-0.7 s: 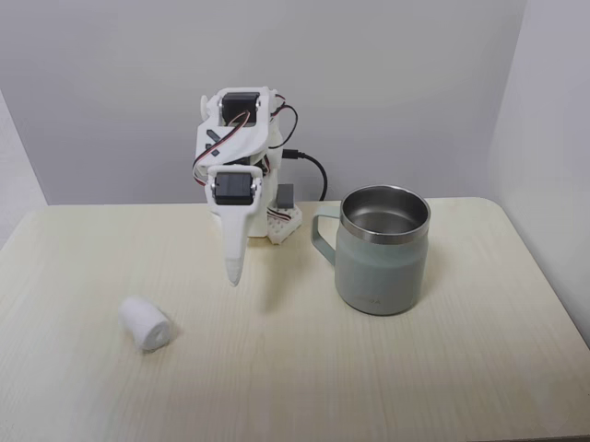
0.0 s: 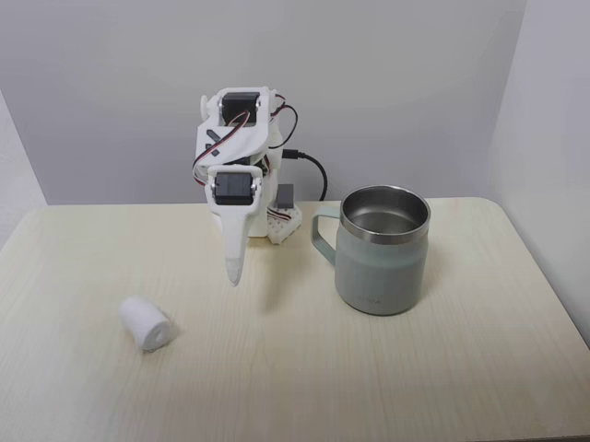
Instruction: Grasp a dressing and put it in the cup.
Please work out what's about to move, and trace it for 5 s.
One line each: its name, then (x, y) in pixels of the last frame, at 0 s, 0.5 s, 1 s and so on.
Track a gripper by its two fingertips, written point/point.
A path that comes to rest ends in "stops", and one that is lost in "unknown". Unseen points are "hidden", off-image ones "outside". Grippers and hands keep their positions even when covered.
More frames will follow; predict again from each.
white gauze roll: (145, 323) (145, 323) (145, 323) (145, 323) (145, 323) (145, 323) (146, 322) (153, 316) (145, 287) (129, 227) (186, 186)
white robot gripper: (234, 285)/(235, 276) (222, 232)/(224, 225) (210, 180)/(212, 174) (176, 214)/(195, 201) (137, 270)/(175, 248) (107, 320)/(161, 289) (120, 338)/(166, 304) (137, 329)/(163, 303) (134, 298)/(151, 277) (117, 235)/(137, 219) (177, 193)/(189, 182)

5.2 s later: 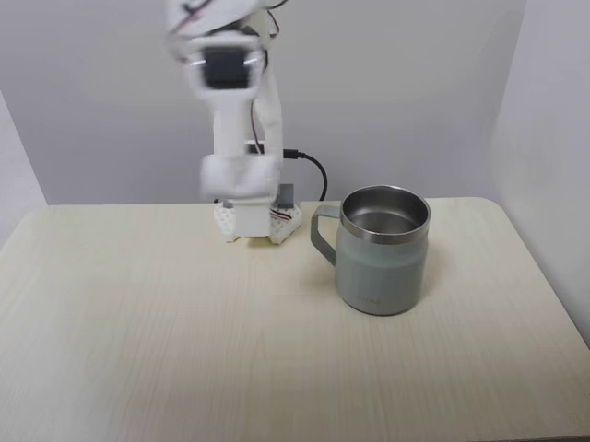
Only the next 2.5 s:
white gauze roll: (240, 177) (340, 167) (372, 185) (380, 202) hidden hidden
white robot gripper: (234, 185)/(238, 177) (349, 171)/(328, 166) (386, 191)/(359, 186) (392, 209)/(365, 203) (411, 205)/(361, 205) (419, 200)/(359, 204)

